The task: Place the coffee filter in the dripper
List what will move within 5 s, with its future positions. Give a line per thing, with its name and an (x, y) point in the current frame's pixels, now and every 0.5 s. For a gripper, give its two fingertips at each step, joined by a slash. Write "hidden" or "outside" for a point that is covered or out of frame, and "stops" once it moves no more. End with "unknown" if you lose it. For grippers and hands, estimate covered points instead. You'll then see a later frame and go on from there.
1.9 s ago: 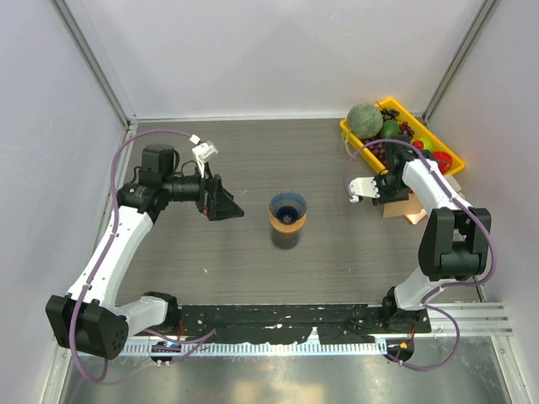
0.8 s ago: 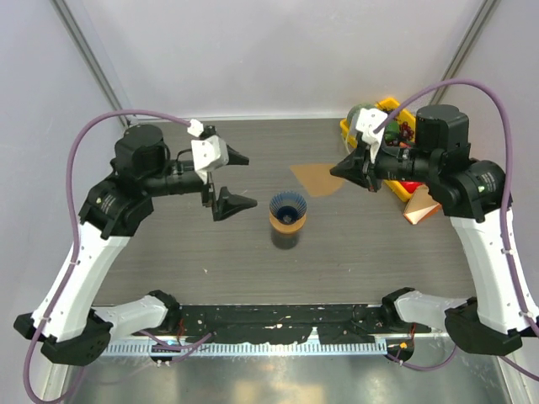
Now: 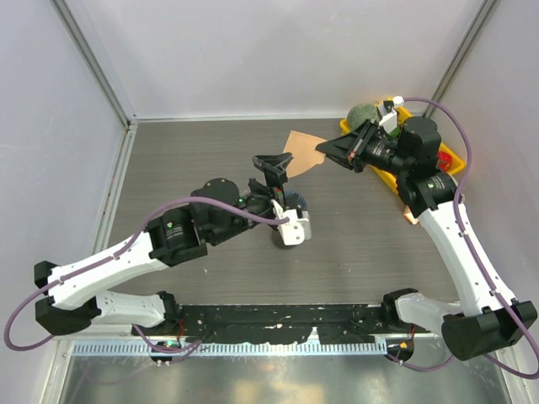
brown paper coffee filter: (302, 152) (295, 162) (287, 172) (277, 188) (275, 201) (274, 213) (273, 224) (273, 225) (273, 226) (275, 231) (277, 237)
robot's left gripper: (292, 157)/(299, 196) (313, 158)/(314, 182) (299, 173)/(299, 174) (271, 189)/(271, 190) (281, 198)/(281, 198) (278, 195)/(278, 196) (264, 203)/(265, 221) (271, 211)/(272, 219) (273, 214)/(274, 222) (275, 218)/(275, 219) (277, 216)/(278, 217)
robot's right gripper: (318, 148)/(318, 148) (316, 157)/(316, 157) (323, 140)/(324, 156) (332, 188)/(338, 155) (302, 227)/(301, 186) (284, 200)/(284, 199) (288, 223)/(288, 222) (286, 226)/(286, 225) (286, 226)/(286, 225) (286, 227)/(286, 226) (287, 232)/(287, 231)

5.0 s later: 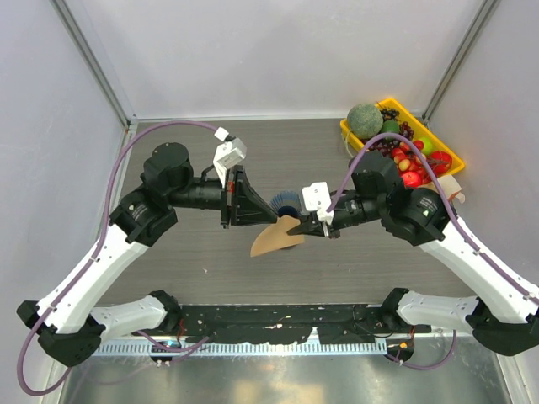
brown paper coffee filter: (277, 237) (278, 234) (280, 233) (280, 233) (278, 232) (278, 232) (278, 232) (277, 230) (281, 242) (282, 251) (281, 256)
robot's left gripper: (277, 216)/(277, 217) (281, 221)/(281, 222) (281, 223)/(281, 223) (282, 226)/(282, 226) (279, 225)/(278, 227) (278, 227)/(278, 228) (278, 224)/(278, 224) (279, 222)/(279, 222) (256, 206)/(254, 219) (266, 243)/(264, 252) (274, 245)/(273, 252)
robot's right gripper: (288, 232)/(288, 231) (290, 230)/(290, 229) (290, 226)/(290, 225) (289, 226)/(289, 225) (289, 224)/(289, 224) (290, 225)/(289, 224) (289, 226)/(289, 225) (288, 226)/(288, 225) (294, 239)/(294, 238) (295, 251)/(295, 250) (295, 253)/(294, 252)

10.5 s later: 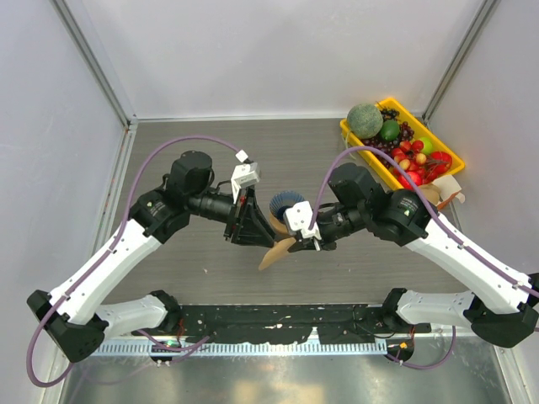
robot's right gripper: (289, 250)/(288, 249) (285, 248)/(285, 248) (283, 248)/(283, 247) (284, 249)/(284, 248) (284, 249)/(284, 248) (286, 250)/(286, 249) (286, 250)/(286, 249) (285, 249)/(285, 248) (285, 249)/(285, 248) (280, 243)/(280, 242) (281, 240)/(281, 239)

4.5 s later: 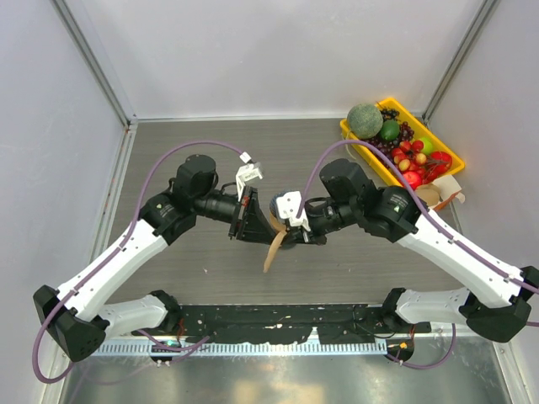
brown paper coffee filter: (274, 250) (273, 247) (273, 245) (272, 243) (271, 244) (272, 244) (273, 242) (273, 242) (270, 241) (266, 237) (266, 233)
robot's left gripper: (278, 240)/(278, 241) (276, 236)/(276, 237) (273, 230)/(273, 238) (268, 226)/(270, 240) (265, 223)/(268, 238) (262, 223)/(265, 242) (260, 230)/(263, 249) (260, 231)/(264, 247) (267, 221)/(270, 238) (271, 230)/(271, 230) (268, 221)/(268, 221)

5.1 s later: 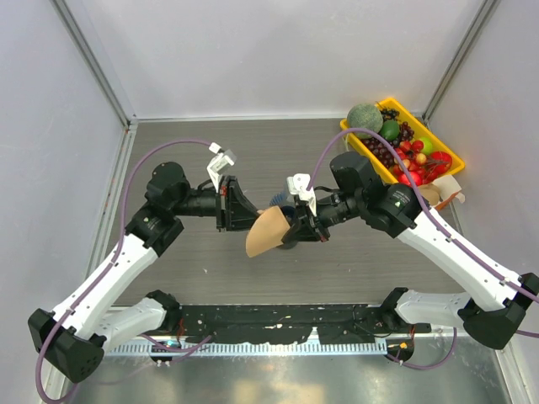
brown paper coffee filter: (267, 232) (267, 237) (267, 238) (266, 232) (269, 227) (269, 230) (266, 227) (269, 220) (271, 220) (266, 230) (265, 232)
robot's left gripper: (269, 221)/(269, 223) (270, 214)/(271, 223) (271, 220)/(272, 230) (273, 230)/(274, 234) (273, 228)/(273, 229) (273, 223)/(273, 232) (280, 223)/(281, 232) (277, 223)/(277, 223) (275, 217)/(275, 217) (269, 216)/(271, 228) (265, 215)/(267, 231)
robot's right gripper: (283, 240)/(282, 240) (283, 243)/(282, 243) (283, 244)/(283, 244) (281, 242)/(281, 241) (289, 242)/(289, 240) (289, 243)/(289, 242) (286, 242)/(285, 241) (288, 244)/(286, 238) (291, 239)/(290, 218) (288, 235)/(287, 234) (286, 242)/(286, 241)

